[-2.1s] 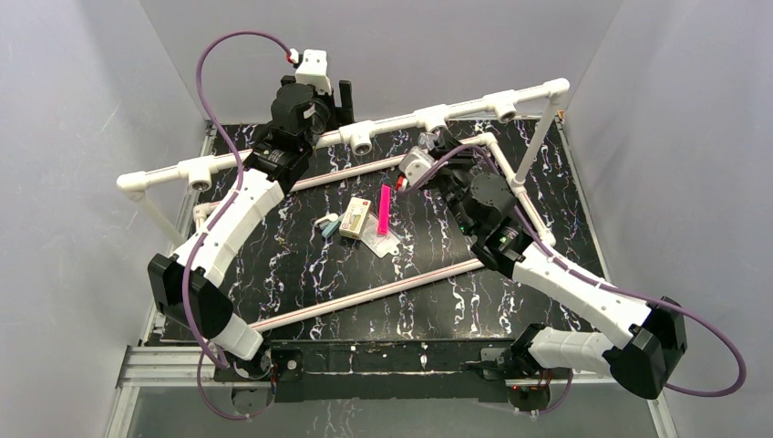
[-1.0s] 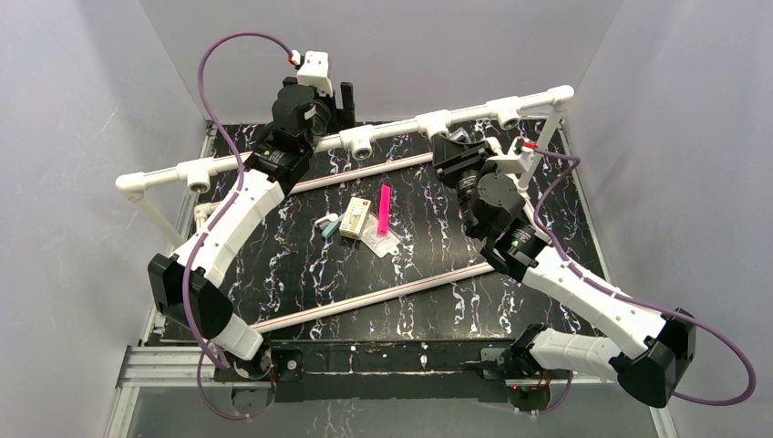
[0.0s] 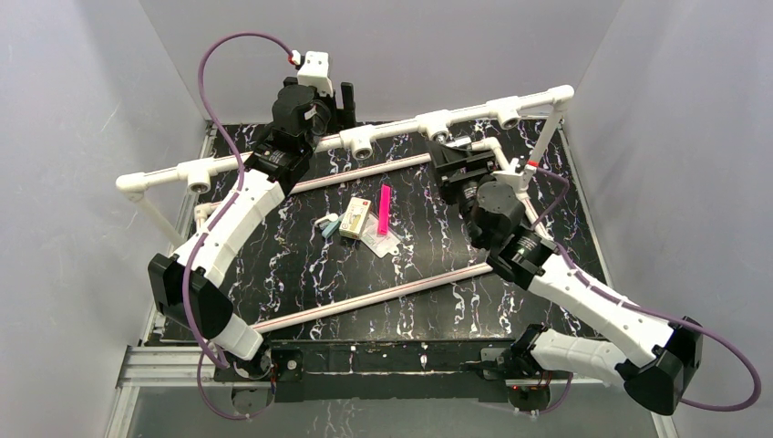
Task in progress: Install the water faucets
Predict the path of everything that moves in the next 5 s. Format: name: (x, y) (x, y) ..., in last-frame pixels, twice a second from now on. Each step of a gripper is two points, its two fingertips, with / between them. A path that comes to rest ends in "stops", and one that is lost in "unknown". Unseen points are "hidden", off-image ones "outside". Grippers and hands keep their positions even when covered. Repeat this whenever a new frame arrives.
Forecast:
chrome faucet: (454, 146) (454, 148) (454, 148) (454, 148) (454, 148) (454, 148) (453, 146) (451, 152) (445, 155) (437, 159) (435, 160)
robot's right gripper: (430, 142)/(433, 161) (448, 150)/(455, 170) (469, 161)/(494, 170) (462, 167)/(502, 147) (445, 168)/(461, 135) (438, 151)/(443, 129) (438, 142)/(440, 135) (435, 143)/(441, 137) (433, 142)/(442, 140) (435, 143)/(441, 145) (439, 144)/(439, 150)

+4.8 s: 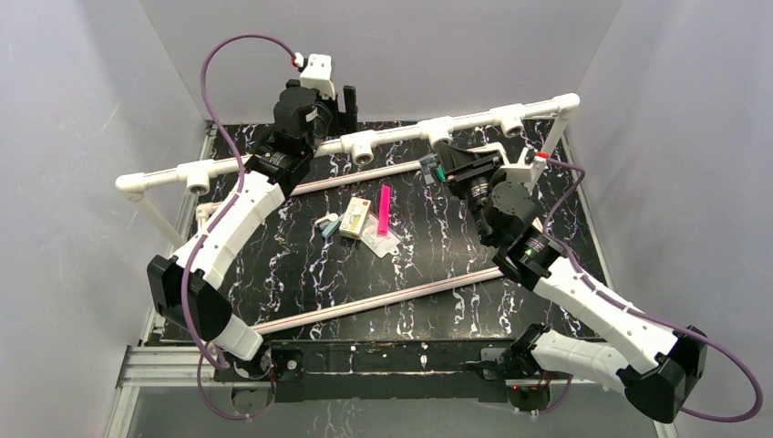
robot's right gripper: (438, 145)/(441, 150) (439, 144)/(438, 150) (435, 145)/(434, 160) (449, 152)/(449, 172) (462, 158)/(478, 172) (467, 164)/(506, 152) (453, 178)/(474, 146) (445, 158)/(454, 131) (441, 145)/(445, 127) (439, 143)/(442, 130) (433, 147)/(445, 134)

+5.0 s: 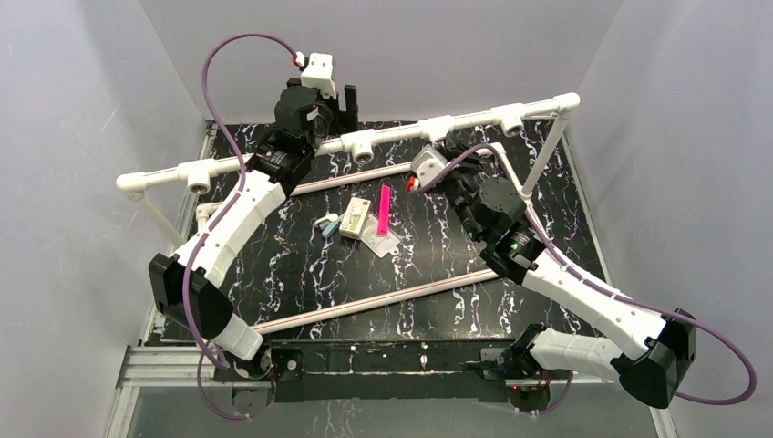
chrome faucet: (438, 149) (450, 144) (454, 149) stops
robot's right gripper: (432, 147)/(445, 134) (433, 139)/(449, 137) (442, 140)/(450, 145) (446, 143)/(447, 151) (447, 144)/(447, 153) (441, 159)/(446, 177) (458, 170)/(474, 185) (475, 170)/(508, 171) (456, 178)/(486, 151) (449, 170)/(465, 140) (441, 161)/(448, 138)

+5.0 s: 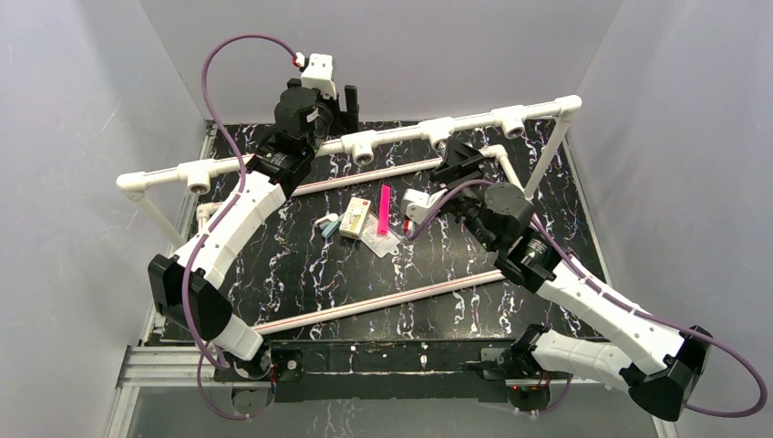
chrome faucet: (457, 154) (457, 154) (454, 158) (447, 162) (437, 163) stops
robot's right gripper: (440, 161)/(447, 138) (442, 149)/(444, 143) (438, 151)/(444, 144) (435, 150)/(444, 147) (435, 149)/(440, 153) (439, 152)/(438, 158) (439, 152)/(439, 167) (450, 163)/(456, 179) (467, 169)/(491, 173) (463, 183)/(494, 163) (447, 173)/(466, 144)

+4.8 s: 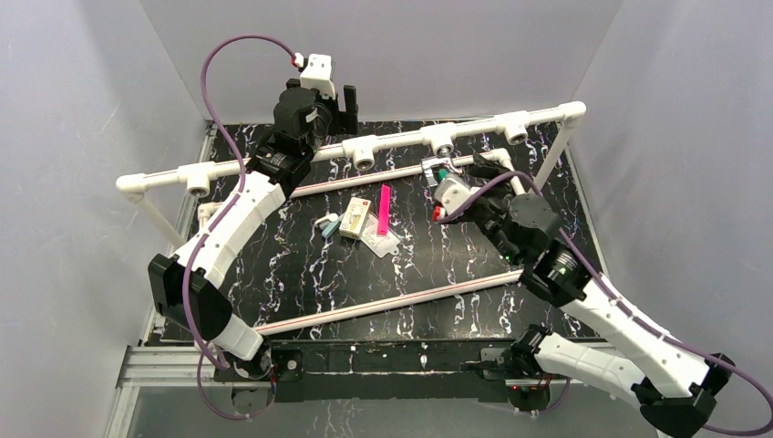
robot's right gripper: (450, 182)/(473, 154) (440, 158)/(452, 134) (433, 153)/(438, 139) (432, 153)/(438, 140) (424, 150)/(444, 138) (439, 143)/(446, 145) (439, 143)/(448, 146) (433, 150)/(462, 149) (422, 169)/(460, 145) (427, 154)/(439, 144) (429, 155)/(443, 146)

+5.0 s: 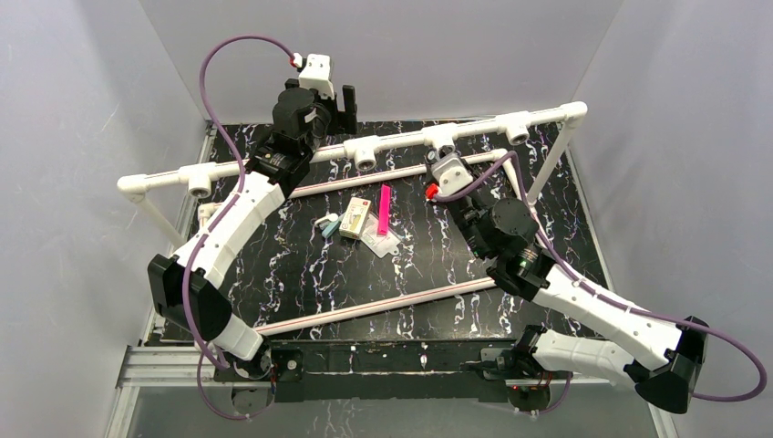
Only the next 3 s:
robot's left gripper: (320, 101)/(355, 105) (320, 101)/(355, 106) (321, 102)/(356, 106) (331, 93)/(365, 96) (330, 61)/(366, 61) (318, 74)/(351, 75) (312, 100)/(345, 103)
robot's right gripper: (429, 155)/(443, 146) (427, 162)/(454, 147) (436, 178)/(477, 156) (457, 206)/(498, 191) (455, 234)/(491, 223) (485, 223)/(520, 223) (493, 217)/(526, 219)

